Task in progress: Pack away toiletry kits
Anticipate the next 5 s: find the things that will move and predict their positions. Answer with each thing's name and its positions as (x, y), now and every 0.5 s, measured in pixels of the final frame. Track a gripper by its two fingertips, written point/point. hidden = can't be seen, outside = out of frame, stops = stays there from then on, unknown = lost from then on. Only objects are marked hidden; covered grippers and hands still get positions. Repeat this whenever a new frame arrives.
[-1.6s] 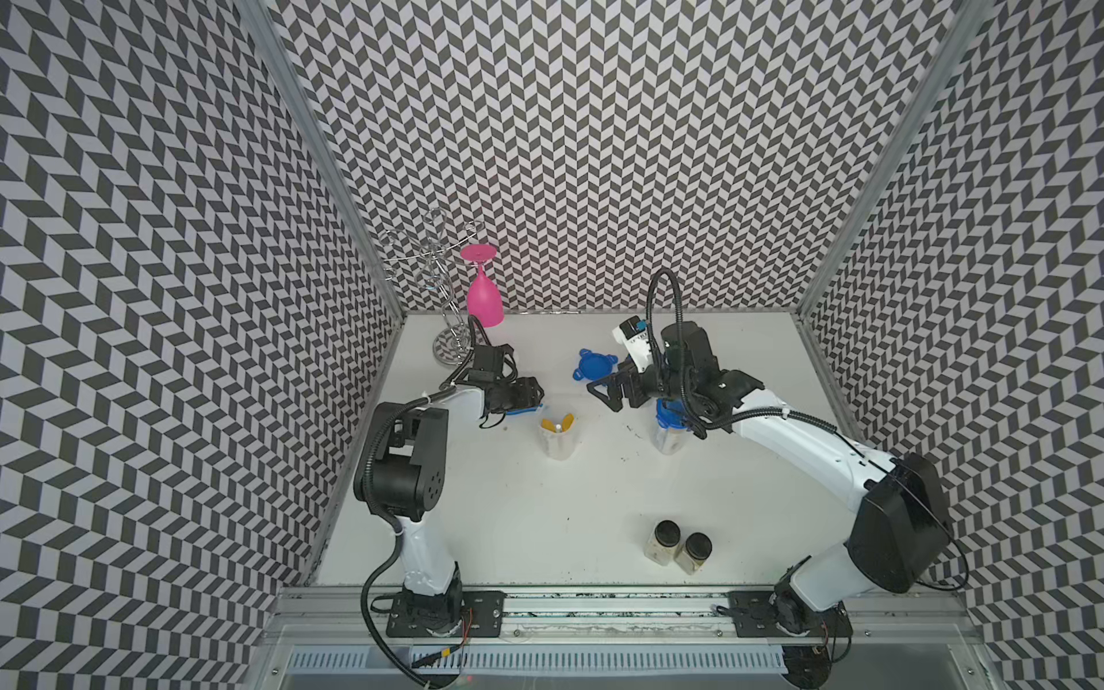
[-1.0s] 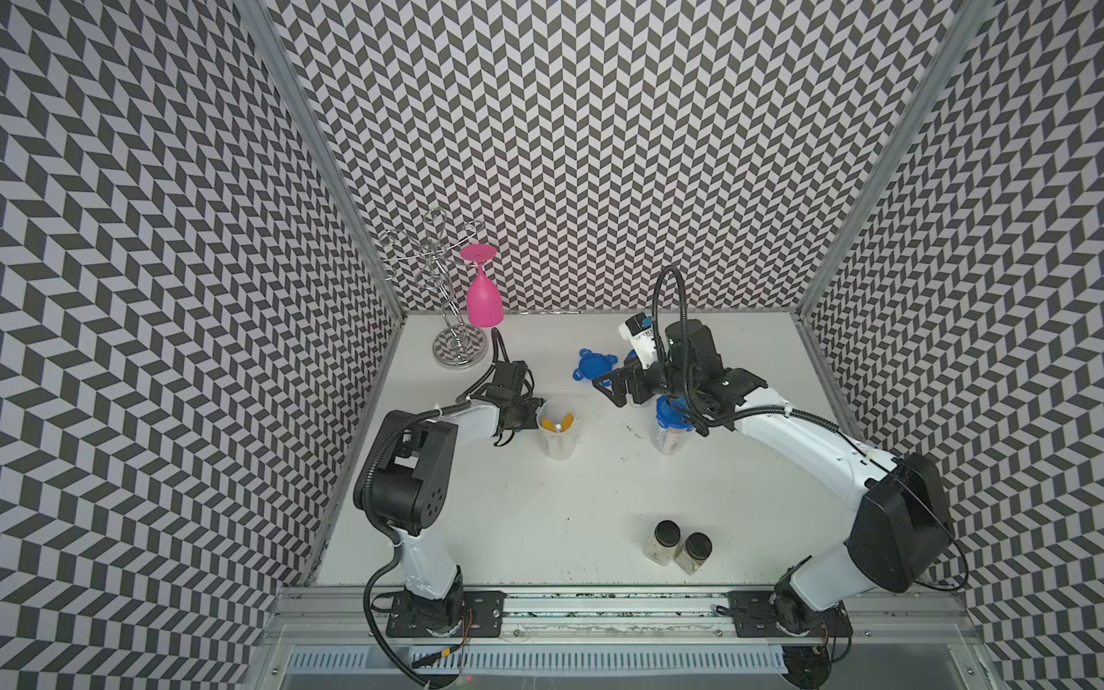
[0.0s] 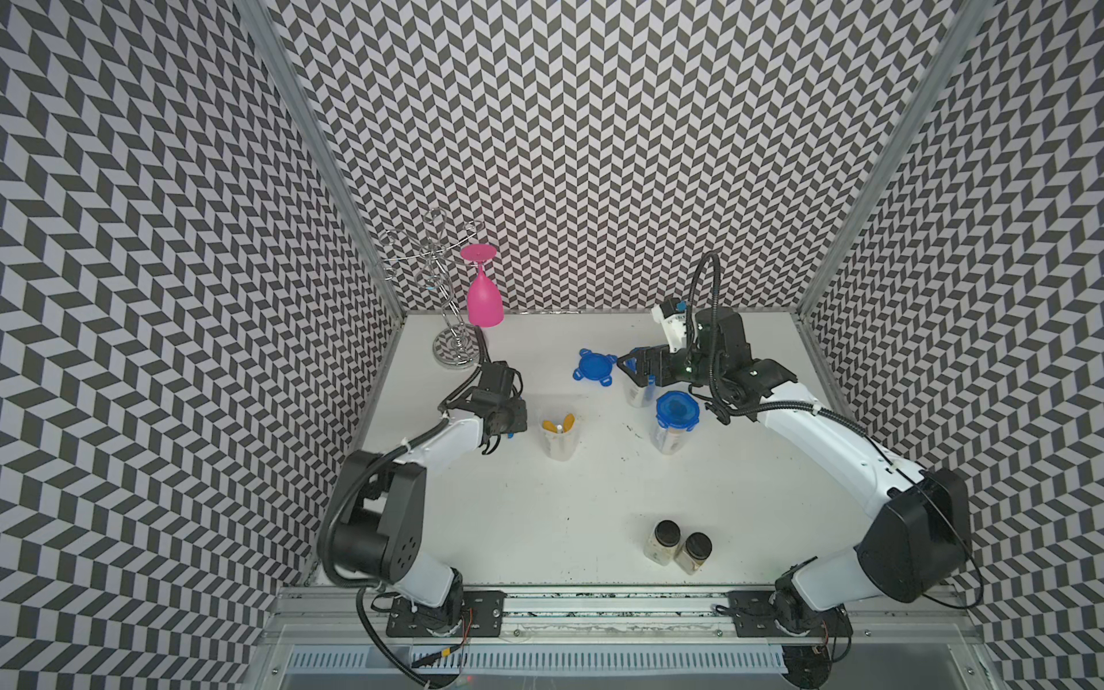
blue toothbrush: (512, 426) (525, 416) (537, 405) (548, 398) (553, 403) (558, 408) (561, 418) (561, 428) stops
robot's left gripper: (509, 416)/(517, 416) (523, 378)/(531, 380) (543, 387)/(550, 389) (545, 395)/(552, 398) (512, 394)/(549, 401) (486, 415)/(523, 408) (490, 408)/(524, 398) (496, 402)/(530, 393) (541, 346)/(576, 347) (558, 363)/(586, 374) (553, 363)/(580, 380)
robot's right gripper: (618, 362)/(650, 354) (580, 384)/(599, 378) (543, 392)/(553, 387) (542, 382)/(545, 381) (543, 367)/(547, 365) (552, 382)/(558, 377) (553, 401)/(558, 396) (547, 398)/(566, 380) (604, 348)/(636, 336) (632, 346)/(667, 339) (658, 346)/(692, 343)

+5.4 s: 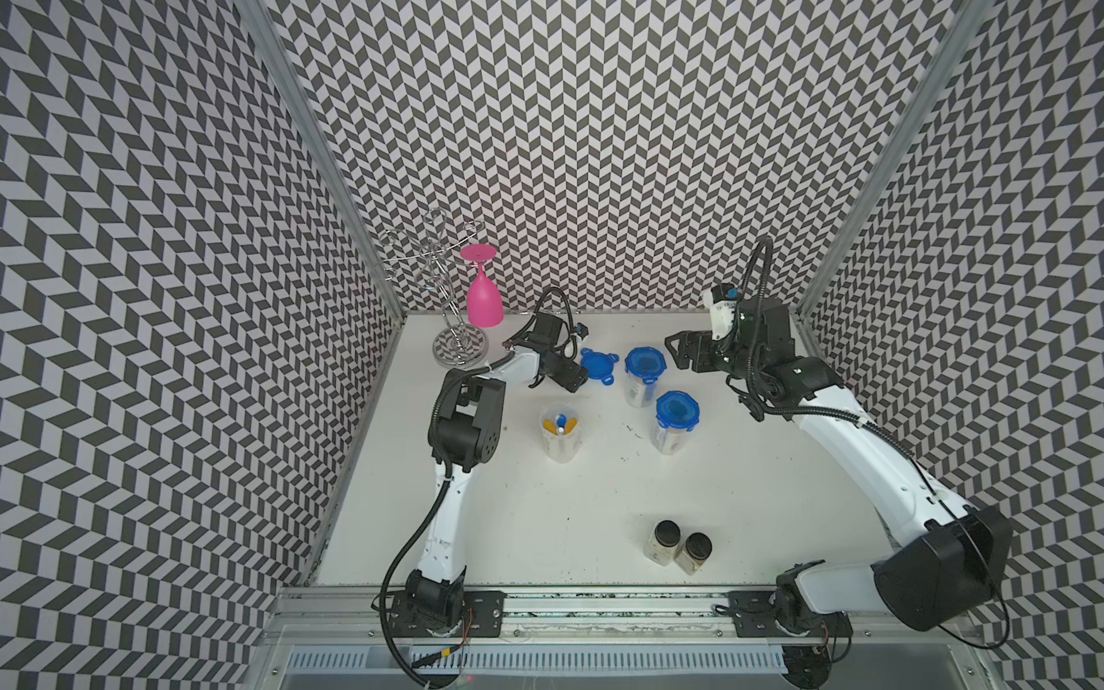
blue lid with tabs: (599, 366) (601, 363) (602, 360) (600, 359) (594, 354) (583, 336) (580, 358) (591, 401) (597, 394) stops
robot's left gripper: (562, 362)/(587, 380) (574, 360)/(592, 375) (578, 363)/(591, 373) (581, 365)/(589, 372) (573, 363)/(582, 369) (566, 329)/(576, 334) (558, 358)/(570, 363) (562, 407)/(574, 412) (558, 407)/(559, 408) (545, 379)/(571, 384) (565, 353)/(579, 356)
robot's right gripper: (668, 341)/(702, 339) (671, 339)/(705, 338) (677, 337)/(712, 337) (681, 334)/(717, 335) (682, 334)/(717, 335) (680, 333)/(715, 334) (673, 334)/(705, 335) (664, 344)/(694, 344) (656, 349)/(684, 348) (634, 331)/(664, 329) (631, 355)/(661, 351)

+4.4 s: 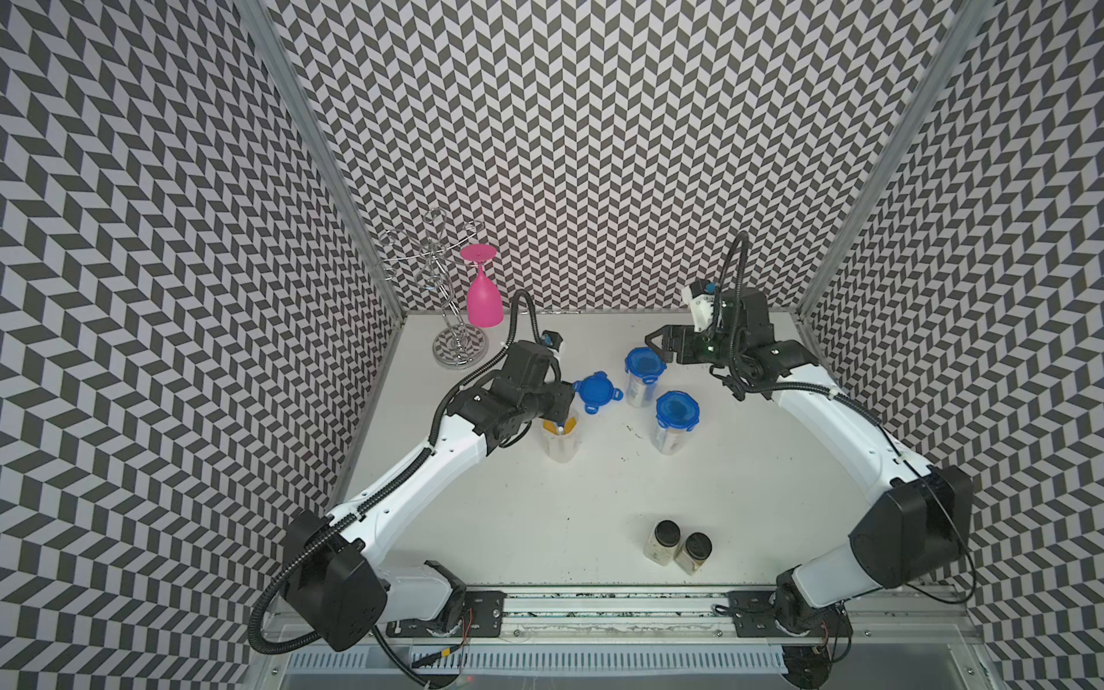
blue lid with tabs: (597, 392) (597, 392) (597, 392) (596, 391) (595, 389) (568, 379) (553, 376) stops
robot's left gripper: (552, 388)/(572, 393) (559, 351)/(576, 354) (577, 360)/(596, 365) (577, 365)/(596, 374) (571, 366)/(590, 374) (534, 366)/(554, 370) (515, 377)/(542, 378) (530, 378)/(566, 373) stops

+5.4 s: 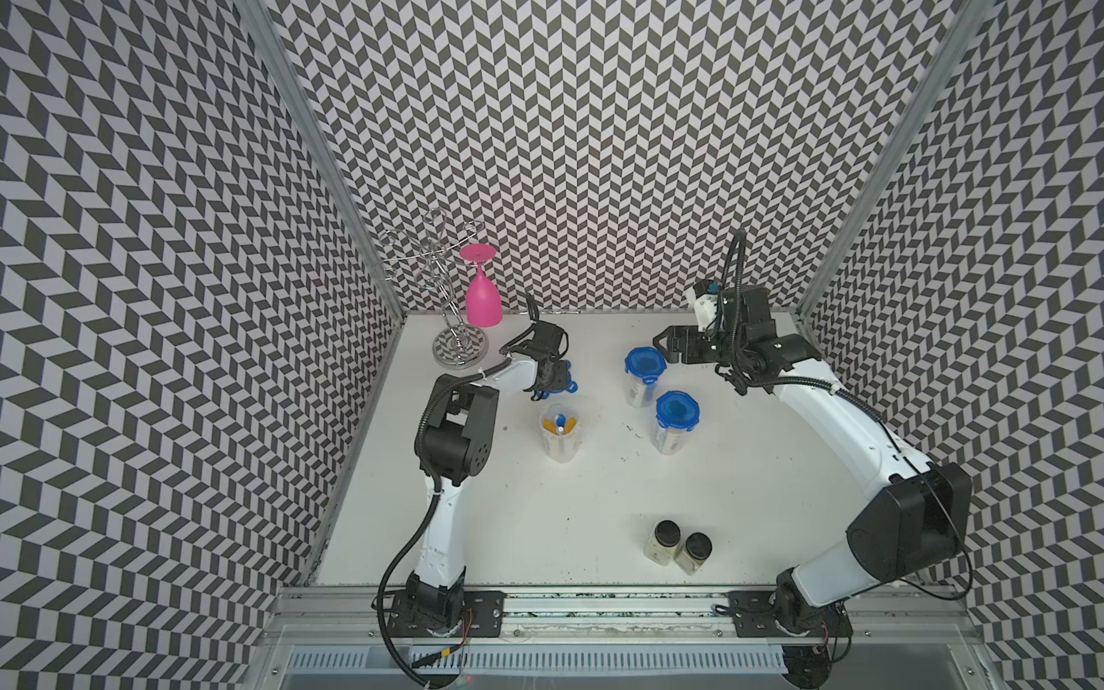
robot's left gripper: (537, 381)/(560, 380) (531, 386)/(560, 384) (537, 364)/(572, 358) (540, 375)/(576, 372) (536, 380)/(573, 379) (530, 383)/(567, 382) (534, 391)/(571, 384) (534, 394)/(570, 386) (534, 391)/(566, 384) (529, 373)/(562, 368) (515, 354)/(554, 353)

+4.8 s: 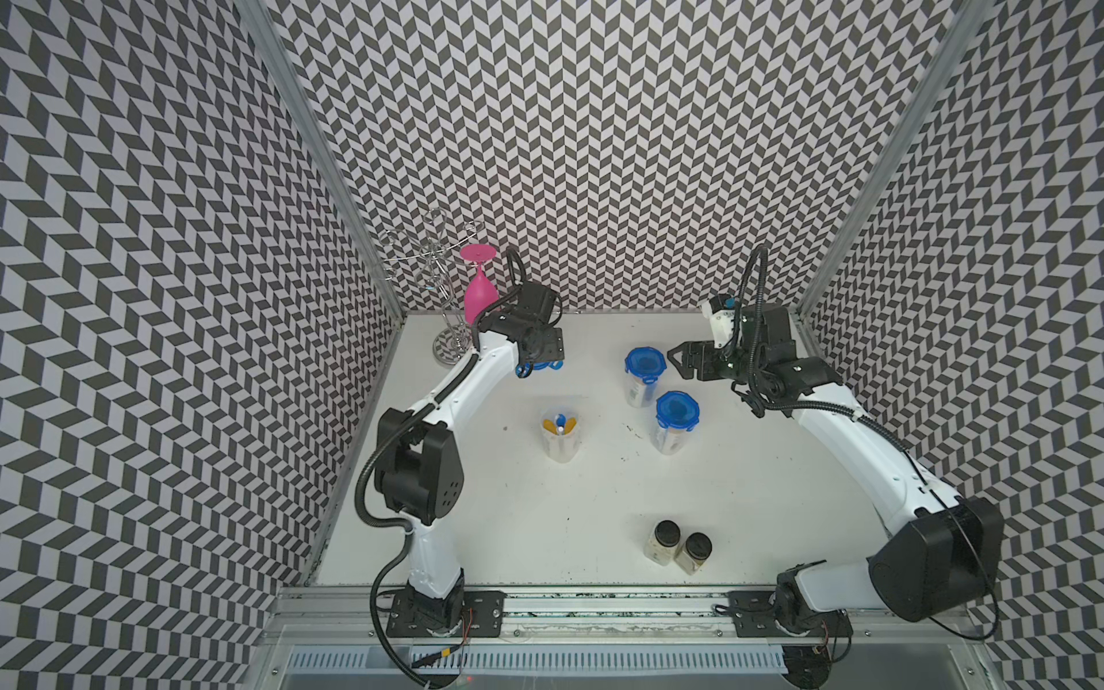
blue lid with tabs: (540, 359) (550, 386) (560, 413) (563, 426) (562, 427) (562, 425) stops
robot's left gripper: (517, 352)/(554, 348) (517, 373)/(556, 372) (546, 410)/(586, 405) (541, 419)/(581, 413) (541, 420)/(580, 415) (542, 418)/(580, 412) (542, 416)/(580, 410) (538, 418)/(583, 412) (539, 419)/(585, 414) (531, 417)/(577, 412) (514, 400)/(550, 396)
robot's right gripper: (670, 354)/(702, 352) (667, 355)/(702, 352) (667, 357)/(703, 354) (666, 358)/(702, 355) (666, 358)/(702, 355) (666, 358)/(702, 355) (666, 358)/(702, 355) (666, 358)/(702, 355) (666, 359)/(702, 355) (663, 360)/(699, 356) (605, 408)/(626, 397)

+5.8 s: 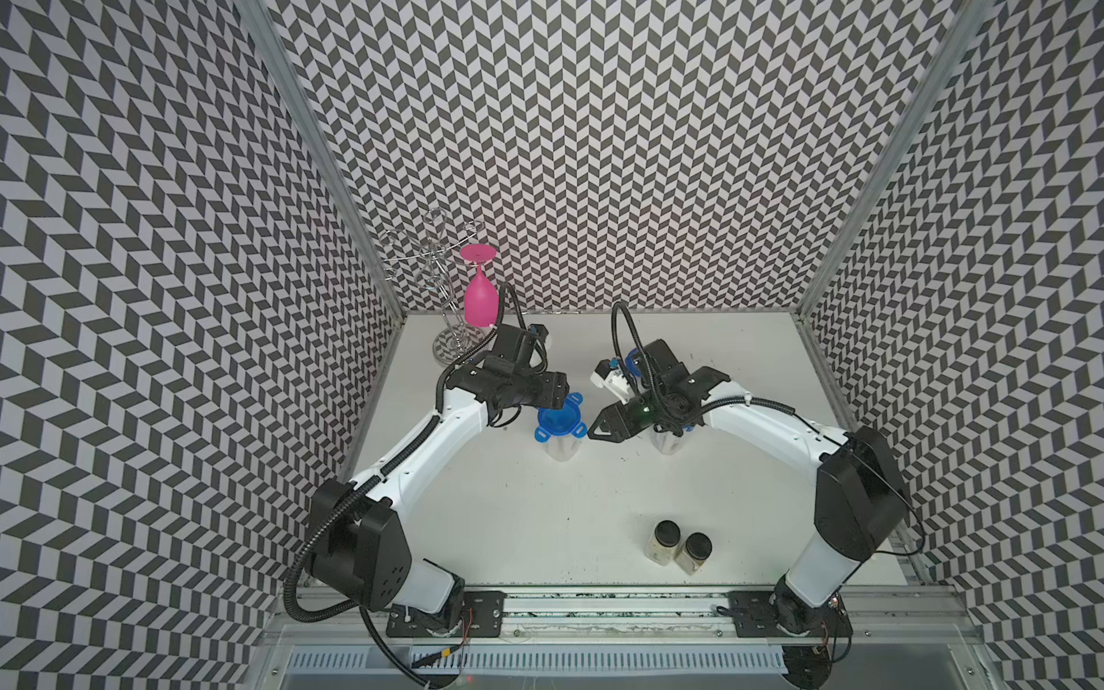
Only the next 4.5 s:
robot's left gripper: (538, 385)/(569, 390) (537, 390)/(568, 396) (543, 400)/(572, 407) (545, 401)/(570, 406) (547, 406)/(569, 410) (551, 410)/(572, 413) (549, 411)/(573, 413) (541, 411)/(571, 413) (527, 407)/(557, 410) (541, 409)/(564, 412)
robot's right gripper: (589, 435)/(601, 429) (585, 436)/(593, 432) (580, 434)/(588, 430) (578, 432)/(586, 429) (581, 425)/(587, 423) (583, 416)/(590, 414) (606, 405)/(620, 402) (583, 417)/(601, 409) (569, 396)/(581, 390) (568, 426)/(575, 421)

